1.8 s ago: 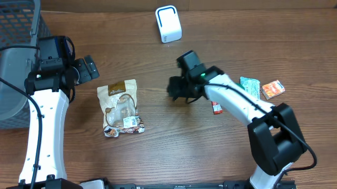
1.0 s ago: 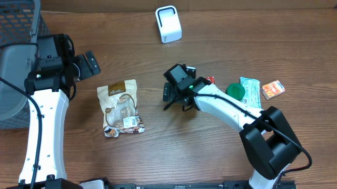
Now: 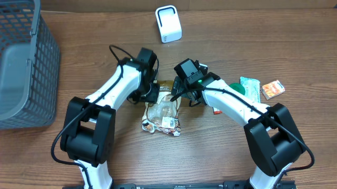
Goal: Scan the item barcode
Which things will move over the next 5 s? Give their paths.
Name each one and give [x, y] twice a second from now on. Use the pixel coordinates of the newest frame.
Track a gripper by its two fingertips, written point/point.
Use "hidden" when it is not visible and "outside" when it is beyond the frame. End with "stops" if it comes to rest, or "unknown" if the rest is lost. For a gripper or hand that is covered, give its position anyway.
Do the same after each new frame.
beige snack pouch with clear window: [163, 108] [163, 108] [159, 100] [157, 98] [157, 98] [156, 99] [157, 100] [158, 100] [159, 100] [157, 101] [156, 98]
robot's left gripper: [146, 101]/[155, 102] [139, 119]/[163, 119] [117, 118]/[141, 122] [109, 88]/[134, 93] [116, 89]/[140, 84] [119, 101]/[141, 94] [123, 105]/[144, 97] [130, 106]/[149, 100] [134, 105]/[148, 100] [141, 103]/[143, 102] [134, 94]/[135, 93]
robot's right gripper: [178, 88]/[201, 94] [178, 88]/[201, 94] [178, 88]/[201, 94] [177, 89]/[199, 95] [158, 91]/[179, 91] [157, 91]/[179, 89] [159, 94]/[181, 92] [161, 96]/[182, 93] [161, 96]/[183, 94] [161, 96]/[183, 94] [170, 93]/[188, 94]

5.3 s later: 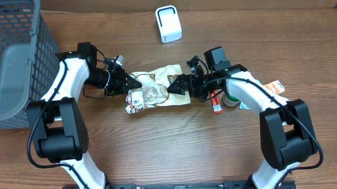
beige snack pouch with clear window: [158, 88] [157, 88] [156, 87] [156, 87] [156, 87] [157, 86] [160, 83] [151, 28] [147, 2] [156, 9] [160, 15]
robot's left gripper: [138, 87]/[139, 87] [141, 88]/[142, 87] [140, 88]/[142, 87] [139, 87]/[143, 85] [129, 86]/[139, 79] [98, 93]/[117, 83] [92, 94]/[112, 85] stops
robot's right gripper: [168, 91]/[183, 93] [158, 95]/[167, 94] [159, 94]/[164, 93] [160, 94]/[163, 94] [162, 93]/[164, 93] [163, 92]/[166, 91] [166, 89]/[169, 88] [165, 36]/[169, 31] [164, 11]/[167, 6] [168, 17]/[171, 13] [167, 26]/[169, 22]

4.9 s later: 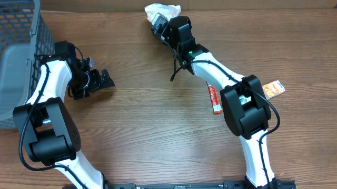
beige snack pouch with clear window: [162, 14] [153, 21] [154, 19] [173, 6] [180, 82] [182, 105] [171, 117] stops
robot's right gripper: [169, 25]/[172, 21] [160, 33]/[163, 29] [162, 32]/[165, 29] [181, 28]/[187, 25] [185, 89]/[190, 87] [189, 104]/[195, 102] [183, 104]/[205, 96] stops

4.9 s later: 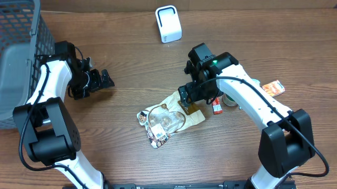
robot's left gripper: [92, 94]/[112, 85] [92, 94]/[112, 85] [92, 94]/[112, 85] [83, 73]/[109, 67] [54, 82]/[93, 81] [66, 111]/[102, 111] [70, 113]/[106, 116] [59, 106]/[102, 113] [73, 102]/[106, 104] [82, 112]/[110, 109] [81, 112]/[110, 110]

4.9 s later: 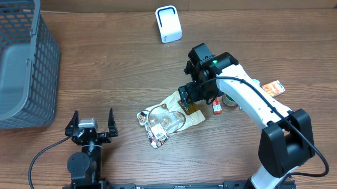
robot's right gripper: [183, 103]/[205, 95] [183, 103]/[205, 95] [183, 103]/[205, 95] [185, 102]/[207, 94] [182, 94]/[204, 86] [178, 81]/[201, 71] [204, 82]/[234, 67] [238, 120]/[269, 109] [241, 117]/[273, 102] [247, 115]/[282, 99] [233, 108]/[263, 97]

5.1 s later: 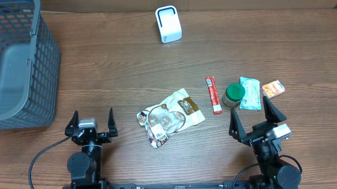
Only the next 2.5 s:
robot's right gripper: [233, 109]/[263, 97] [225, 111]/[252, 102] stops

